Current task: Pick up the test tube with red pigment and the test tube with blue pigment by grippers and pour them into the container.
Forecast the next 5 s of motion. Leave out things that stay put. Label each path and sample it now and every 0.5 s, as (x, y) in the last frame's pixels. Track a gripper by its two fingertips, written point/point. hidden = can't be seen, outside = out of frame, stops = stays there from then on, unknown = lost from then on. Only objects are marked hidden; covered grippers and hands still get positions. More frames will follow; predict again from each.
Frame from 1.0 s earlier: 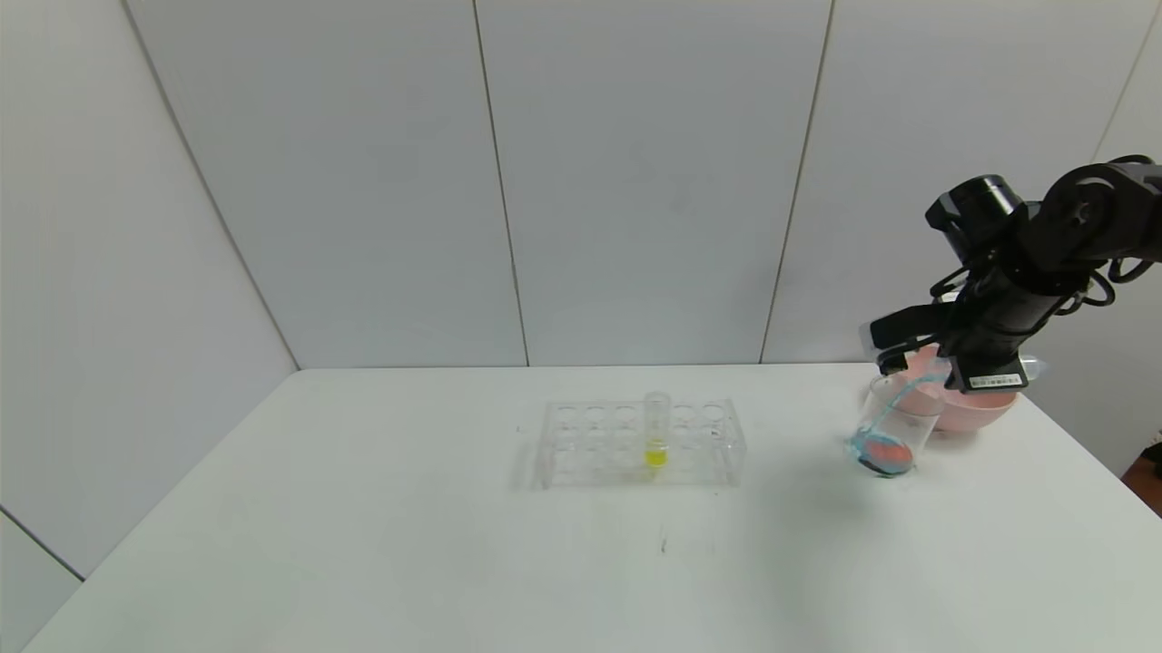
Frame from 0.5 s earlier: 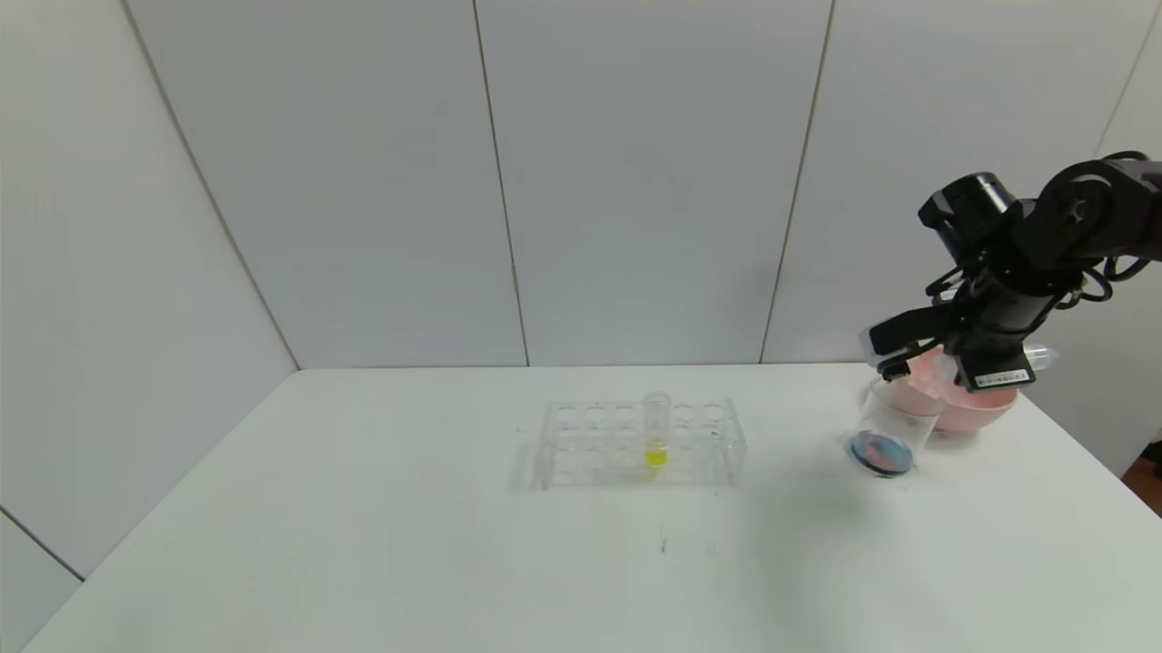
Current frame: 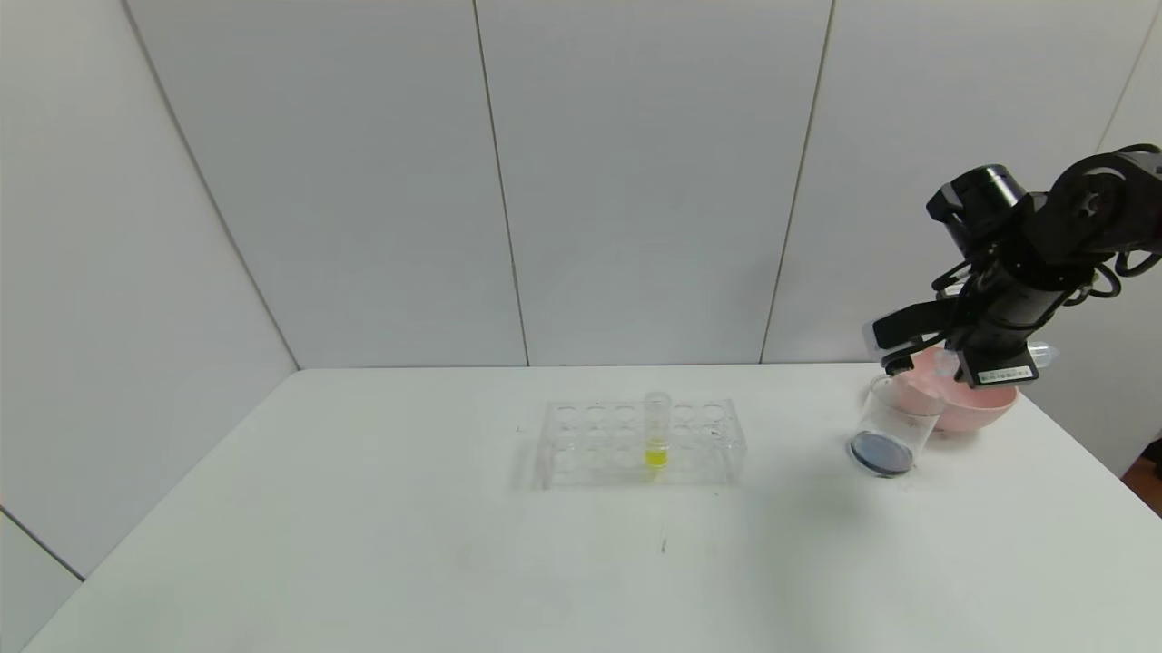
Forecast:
clear test tube with blue pigment: (997, 361) (941, 371) (946, 337) (956, 300) (971, 310) (994, 323) (959, 357) (940, 365) (930, 375) stops
robot's right gripper: (961, 374)/(954, 354) (903, 359)/(907, 344) (910, 265)/(922, 257) (957, 262)/(973, 261) (981, 279)/(997, 278) (997, 296)/(1015, 297) (970, 314)/(998, 317) (931, 304)/(983, 308) (859, 275)/(920, 277) (889, 243)/(965, 243) outside

